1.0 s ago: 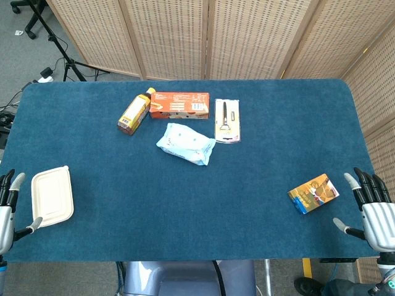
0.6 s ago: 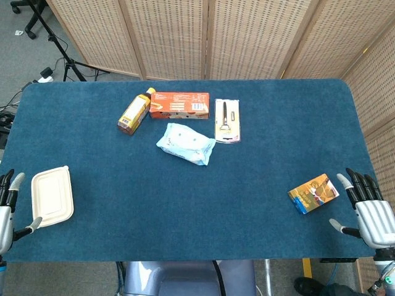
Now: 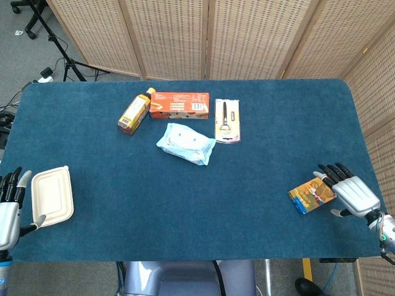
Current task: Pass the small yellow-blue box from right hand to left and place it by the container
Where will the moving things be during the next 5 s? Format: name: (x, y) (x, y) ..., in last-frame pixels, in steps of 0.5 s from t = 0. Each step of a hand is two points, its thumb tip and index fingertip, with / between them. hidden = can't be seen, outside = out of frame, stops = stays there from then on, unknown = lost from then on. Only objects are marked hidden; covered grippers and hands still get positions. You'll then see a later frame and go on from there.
small yellow-blue box: (314, 194) (314, 194) (306, 192) (261, 190) (211, 189) (190, 199) (181, 196) (177, 195) stops
left robot hand: (44, 216)/(30, 172) (47, 214)/(35, 170) (48, 213)/(35, 169) (49, 214)/(37, 170) (50, 214)/(38, 170) (53, 212)/(43, 167) (64, 207)/(62, 163) (94, 206)/(110, 169) (132, 211)/(162, 186) (174, 206)/(194, 193) (181, 207)/(197, 197)
right robot hand: (332, 211)/(314, 173) (317, 215)/(296, 181) (302, 210)/(290, 181) (258, 206)/(243, 182) (207, 209)/(189, 195) (198, 217)/(180, 206) (246, 199)/(223, 174) (304, 202)/(303, 162) (334, 211)/(351, 167) (338, 209)/(357, 164) (340, 209)/(361, 164)

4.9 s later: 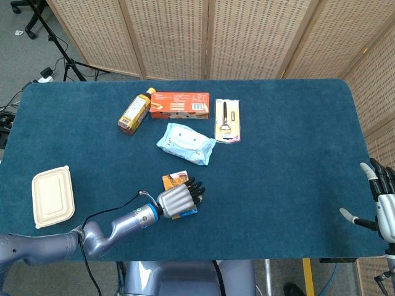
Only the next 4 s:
small yellow-blue box: (180, 195) (158, 188) (130, 185) (103, 187) (98, 187) (97, 186) (97, 185) (100, 184) (100, 184)
left robot hand: (185, 208)/(201, 199) (164, 203)/(179, 191) (136, 201)/(150, 187) (108, 201)/(122, 188) (102, 201)/(120, 186) (102, 200)/(125, 184) (98, 199)/(122, 184) (97, 196)/(121, 180) (91, 189)/(108, 162)
right robot hand: (341, 209)/(362, 164) (339, 211)/(359, 165) (337, 212)/(357, 166) (335, 212)/(354, 167) (332, 213)/(350, 168) stops

